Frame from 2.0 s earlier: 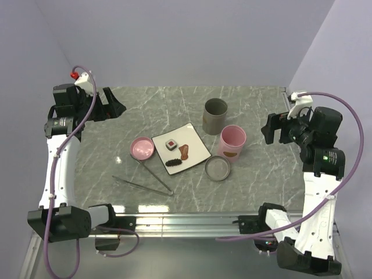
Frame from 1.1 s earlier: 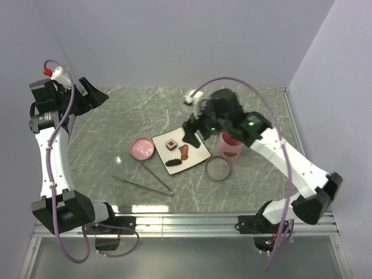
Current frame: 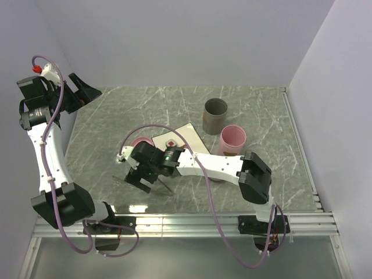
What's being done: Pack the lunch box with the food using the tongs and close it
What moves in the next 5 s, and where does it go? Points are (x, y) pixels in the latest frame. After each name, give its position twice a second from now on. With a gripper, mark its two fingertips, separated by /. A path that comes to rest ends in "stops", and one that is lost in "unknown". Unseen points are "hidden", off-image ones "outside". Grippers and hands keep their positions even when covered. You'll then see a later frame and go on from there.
robot's right gripper: (141, 187)/(149, 169) (149, 195)/(157, 178) (147, 193)/(155, 176) (145, 191)/(154, 175) (138, 189)/(148, 173) (140, 189)/(150, 173) (142, 188)/(151, 174) (148, 185)/(155, 173) (146, 187)/(154, 173) (142, 186)/(150, 172) (146, 183)/(152, 174)

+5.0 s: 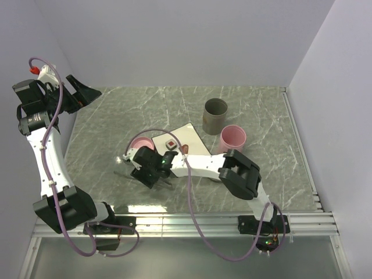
metal tongs: (144, 175) (149, 161) (177, 139) (196, 139) (196, 146) (191, 145) (188, 145) (186, 146) (188, 144) (210, 135) (226, 138)
sushi roll piece: (171, 145) hidden (171, 145) (171, 145) (171, 145) (171, 145) (171, 145) (171, 144) (173, 141) (191, 122) (207, 122)
robot's left gripper: (86, 100)/(100, 92) (90, 100)/(103, 95) (93, 102)/(106, 100) (97, 106)/(111, 108) (97, 106)/(111, 108) (96, 108)/(110, 109) stops
robot's right gripper: (146, 184)/(152, 174) (152, 169)/(158, 160) (177, 145)/(183, 137) (196, 146)/(203, 139) (195, 152)/(202, 146) (191, 151)/(199, 145) (188, 152)/(196, 145) (186, 154)/(194, 148) (188, 150)/(194, 145) (206, 137)/(212, 132) (244, 141)/(252, 138)

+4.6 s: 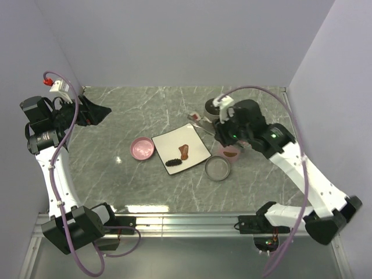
metal tongs: (214, 133) (229, 139) (243, 146) (251, 148) (239, 145) (210, 143) (198, 154) (195, 155) (195, 154) (195, 155) (200, 145)
sushi roll piece: (195, 118) (210, 123) (225, 128) (234, 131) hidden hidden hidden hidden hidden hidden hidden
black spiky sea cucumber: (173, 163) (173, 163) (173, 163) (173, 163) (173, 163) (173, 163) (173, 163) (173, 163) (173, 163) (173, 161) (177, 146)
robot's right gripper: (215, 137)/(222, 132) (248, 144)/(256, 141) (249, 153)/(256, 151) (248, 154)/(257, 151) (243, 146)/(252, 142) (211, 151)/(216, 143) (201, 159)/(202, 151) stops

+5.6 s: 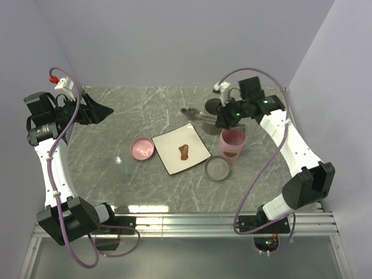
metal tongs: (213, 120) (231, 110) (235, 110) (229, 121) (214, 143) (205, 155) (205, 157) (204, 153) (204, 148) (202, 147) (200, 148)
robot's right gripper: (215, 126)/(219, 122) (235, 114)/(240, 111) (236, 115)/(243, 112) (233, 112)/(242, 108) (208, 149)/(214, 143) (206, 161)/(212, 155) (205, 163)/(211, 158) (205, 163)/(211, 158) (205, 151)/(211, 147) (201, 150)/(208, 145) (198, 153)/(206, 149)

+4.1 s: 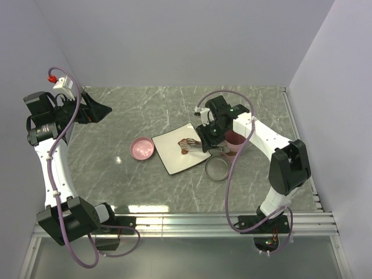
metal tongs: (203, 146) (202, 147) (200, 148) (198, 150) (197, 151) (198, 147) (199, 146) (199, 146) (200, 147) stops
robot's right gripper: (204, 152)/(210, 148) (200, 151)/(207, 146) (198, 154)/(206, 149) (195, 156)/(203, 152) (197, 156)/(202, 152) (197, 153)/(202, 149) (199, 152)/(206, 147) (200, 151)/(207, 145) (201, 153)/(207, 147) (202, 152)/(206, 148) (203, 150)/(206, 147)

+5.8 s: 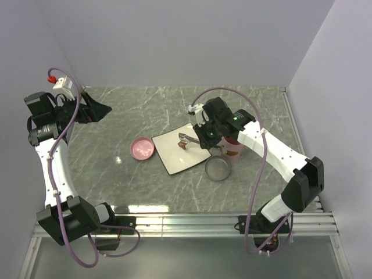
metal tongs: (202, 143) (206, 137) (223, 114) (228, 111) (232, 110) (236, 108) (236, 107) (232, 107) (210, 114) (189, 134) (185, 135)
brown meat piece: (183, 144) (186, 137) (201, 109) (207, 107) (212, 105) (217, 104) hidden hidden hidden hidden hidden
robot's right gripper: (202, 147)/(205, 144) (203, 143)/(206, 140) (222, 118)/(226, 117) (238, 106)/(242, 104) (237, 110)/(241, 109) (234, 113)/(238, 112) (234, 112)/(239, 111) (234, 109)/(240, 107) (206, 121)/(212, 119) (188, 140)/(194, 137) (182, 141)/(189, 139)

